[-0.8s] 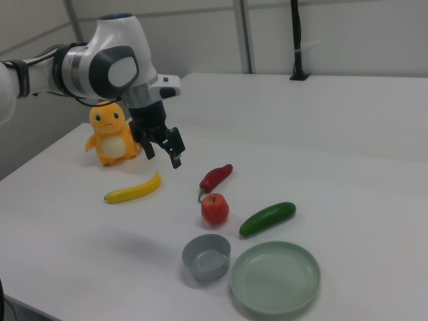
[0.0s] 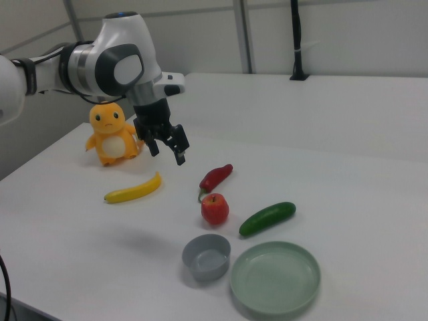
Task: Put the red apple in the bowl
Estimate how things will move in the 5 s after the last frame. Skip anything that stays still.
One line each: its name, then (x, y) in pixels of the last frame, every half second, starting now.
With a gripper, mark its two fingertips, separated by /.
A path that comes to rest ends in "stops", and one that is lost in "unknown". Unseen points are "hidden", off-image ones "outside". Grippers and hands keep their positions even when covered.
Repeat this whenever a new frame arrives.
red apple: (215, 209) (215, 209) (215, 209) (215, 209) (215, 209) (216, 204) (217, 198) (218, 191) (199, 218) (193, 237) (198, 248)
gripper: (182, 163)/(158, 155) (183, 165)/(159, 157) (197, 166)/(174, 157) (215, 185)/(192, 176) (223, 199)/(200, 192) (228, 206)/(204, 200) (227, 209)/(210, 205) (228, 190)/(210, 187) (207, 202)/(186, 200) (206, 242)/(183, 239) (208, 244)/(186, 241)

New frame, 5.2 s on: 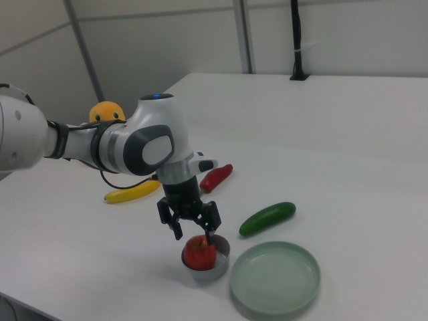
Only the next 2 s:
gripper: (211, 243)/(183, 239) (214, 234)/(184, 230) (204, 183)/(182, 171) (166, 173)/(143, 164) (163, 173)/(139, 167)

